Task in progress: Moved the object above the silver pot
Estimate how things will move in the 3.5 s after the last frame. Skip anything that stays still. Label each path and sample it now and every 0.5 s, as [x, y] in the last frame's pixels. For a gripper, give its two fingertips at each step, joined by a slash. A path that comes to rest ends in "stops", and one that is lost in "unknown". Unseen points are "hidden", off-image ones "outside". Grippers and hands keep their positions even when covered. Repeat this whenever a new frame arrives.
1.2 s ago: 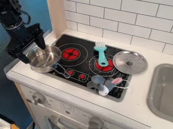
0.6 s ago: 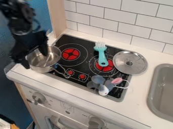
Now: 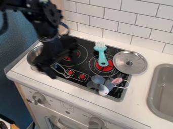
gray plush mouse: [104, 85] [105, 85] [105, 85] [105, 85] [101, 76] [95, 46] [82, 33] [75, 37]
black robot gripper: [54, 78]/[75, 64] [67, 82]/[86, 69] [81, 86]/[96, 74] [94, 90]/[107, 79] [93, 81]/[104, 71] [87, 52]/[97, 43] [76, 40]/[84, 32] [69, 43]/[77, 35]

